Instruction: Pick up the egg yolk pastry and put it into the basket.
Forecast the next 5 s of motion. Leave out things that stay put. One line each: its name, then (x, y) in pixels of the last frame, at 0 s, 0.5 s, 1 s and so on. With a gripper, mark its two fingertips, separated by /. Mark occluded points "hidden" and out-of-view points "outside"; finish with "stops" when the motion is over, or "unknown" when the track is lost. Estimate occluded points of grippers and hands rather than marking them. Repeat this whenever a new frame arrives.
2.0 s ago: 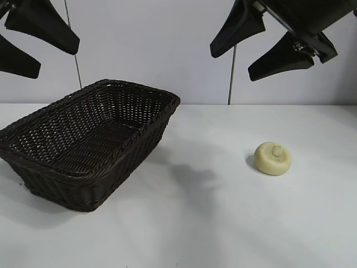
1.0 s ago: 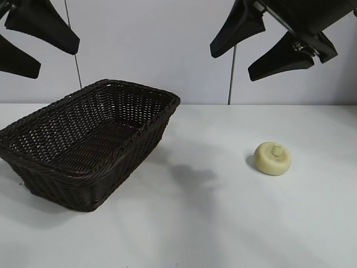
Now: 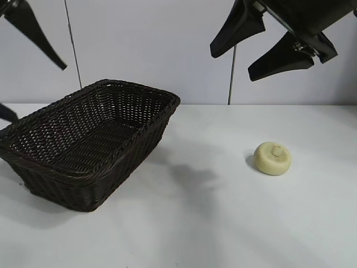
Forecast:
dark brown wicker basket: (89, 143) (89, 143) (89, 143) (89, 143) (90, 143) (95, 134) (101, 121) (117, 113) (130, 130) (137, 137) (134, 142)
robot's left gripper: (23, 115)/(56, 82) outside/(13, 107) outside/(32, 127) (21, 187)/(52, 162) (33, 195)/(50, 181) (41, 185)/(47, 180) (32, 154)/(38, 149) (37, 126)/(43, 123) (54, 132)/(59, 130) (66, 135)/(71, 133) (61, 137)/(66, 135)

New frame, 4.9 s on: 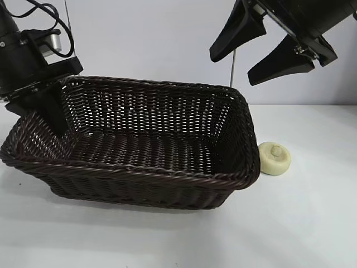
dark brown wicker basket: (134, 143) (135, 137) (140, 152) (141, 163) stops
robot's left gripper: (61, 137)/(66, 135) (63, 131)/(68, 130) (71, 146)/(75, 144) (74, 157)/(78, 156) (66, 147)/(89, 141) (30, 108)/(57, 107) outside/(14, 104) outside outside outside outside

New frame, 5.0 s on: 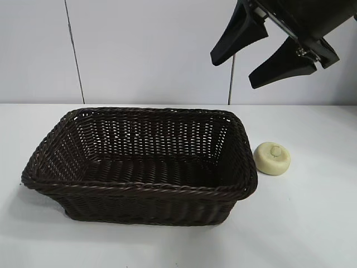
pale yellow egg yolk pastry: (272, 159) (272, 159) (272, 159) (272, 159) (272, 159) (273, 159) (278, 160) (282, 110) (276, 72) (191, 75) (146, 95)
robot's right gripper: (220, 66)/(244, 82) (220, 65)/(245, 81) (243, 70)/(270, 80) (273, 86)/(301, 91) (271, 106)/(298, 112) (255, 148)/(280, 155) (268, 159)/(278, 162) (276, 118)/(278, 119) (274, 70)/(276, 71) (186, 73)/(188, 73) (133, 82)/(136, 83)

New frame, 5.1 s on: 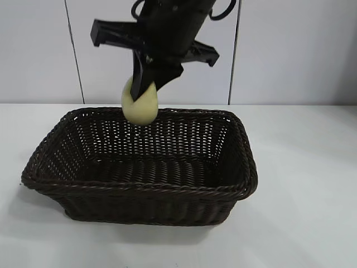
pale yellow egg yolk pastry: (140, 101) (145, 164) (141, 172) (140, 173) (139, 173) (139, 173) stops
robot's right gripper: (135, 100)/(137, 100) (140, 167)/(142, 166) (124, 142)/(149, 141) (147, 109)/(175, 107) (209, 95)/(234, 94) (281, 85)/(308, 84) (309, 83)/(336, 83) (324, 60)/(354, 62) outside outside outside

